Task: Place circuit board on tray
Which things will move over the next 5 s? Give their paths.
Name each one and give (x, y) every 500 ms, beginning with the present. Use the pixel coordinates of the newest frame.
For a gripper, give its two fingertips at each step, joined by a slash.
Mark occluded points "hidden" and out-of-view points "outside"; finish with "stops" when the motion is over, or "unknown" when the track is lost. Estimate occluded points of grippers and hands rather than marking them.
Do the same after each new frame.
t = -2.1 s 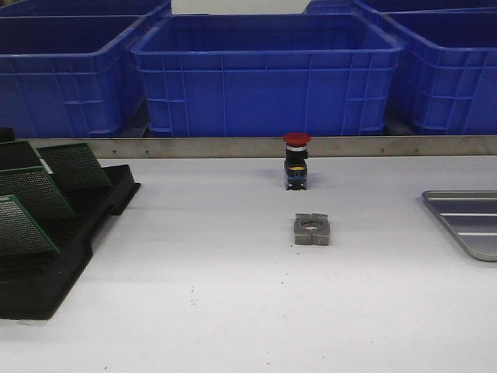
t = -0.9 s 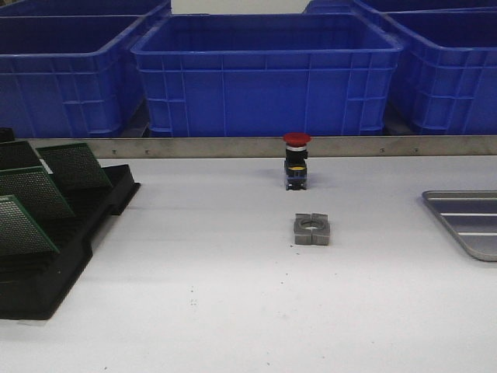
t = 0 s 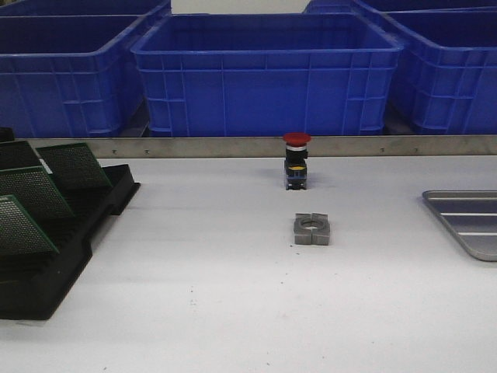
green perforated circuit board: (5, 225) (6, 224) (23, 203) (96, 134) (223, 110) (271, 99) (270, 98) (270, 98) (270, 97) (269, 97) (272, 104)
robot's left gripper: outside outside (5, 191)/(5, 193) (76, 82)/(76, 82) (230, 49)/(230, 49) (250, 50)/(251, 50) stops
robot's right gripper: outside outside outside outside outside outside outside outside (401, 75)/(417, 85) (294, 137)/(317, 140) (293, 126)/(294, 127)

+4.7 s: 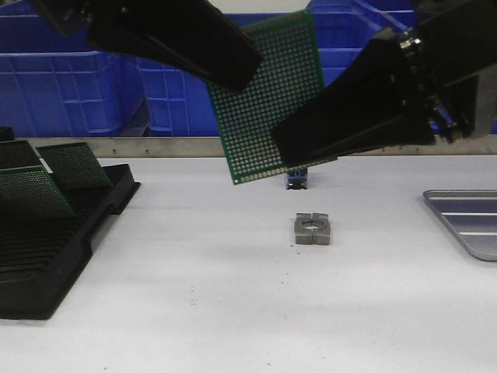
green perforated circuit board: (269, 97) (275, 109) hidden hidden hidden hidden hidden hidden hidden hidden hidden
green perforated circuit board: (30, 194) (30, 194) (30, 194) (30, 194) (30, 194) (30, 194) (30, 194) (30, 194) (42, 160) (146, 96) (253, 65)
robot's left gripper: (251, 49)/(251, 49) (241, 54)/(251, 57) (229, 57)/(243, 67) (231, 59)/(244, 69) (231, 59)/(244, 69) (184, 19)/(197, 36) (48, 63)/(47, 95) (52, 159)/(53, 187) (53, 161)/(53, 162) (147, 44)/(147, 44) (276, 1)/(276, 1)
robot's right gripper: (291, 122)/(303, 126) (295, 130)/(296, 131) (389, 157)/(389, 157) outside outside outside outside outside outside (425, 55)/(447, 74) (337, 78)/(346, 77)

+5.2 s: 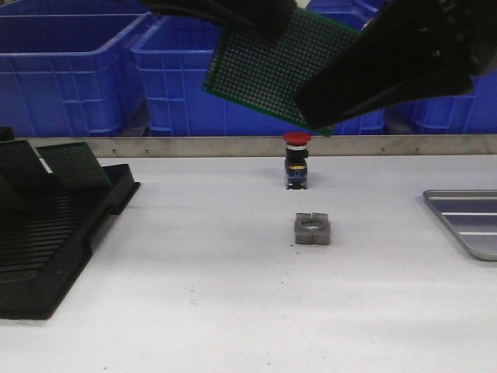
green perforated circuit board: (282, 63) (313, 104) (345, 146) (447, 154) (492, 186) (483, 232) stops
robot's left gripper: (284, 1)/(284, 0) (280, 4)/outside (267, 12)/outside (266, 14)/(288, 0) (266, 14)/(288, 0) (266, 14)/(288, 0) outside outside outside outside outside
robot's right gripper: (315, 83)/(322, 82) (317, 84)/(317, 84) (362, 162)/(363, 162) (447, 170)/(448, 170) outside (479, 181)/outside outside outside outside outside outside

